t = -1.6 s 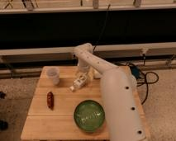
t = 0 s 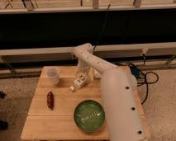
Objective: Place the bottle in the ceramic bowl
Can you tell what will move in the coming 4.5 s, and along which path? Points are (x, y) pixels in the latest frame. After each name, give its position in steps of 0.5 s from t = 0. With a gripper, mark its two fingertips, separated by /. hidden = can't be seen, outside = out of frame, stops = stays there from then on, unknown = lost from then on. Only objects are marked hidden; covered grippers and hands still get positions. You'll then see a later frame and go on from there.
clear bottle with white label and cap: (79, 82) (79, 82) (80, 81) (80, 81) (81, 82) (82, 89) (85, 97) (88, 101) (89, 107) (90, 112)
robot's right gripper: (91, 82)/(76, 78) (91, 83)/(77, 79) (87, 84)/(80, 82) (84, 81)/(83, 81) (85, 81)/(84, 80) (85, 88)/(84, 88) (93, 98)/(86, 94) (100, 104)/(84, 94) (101, 107)/(85, 96) (100, 107)/(85, 96)

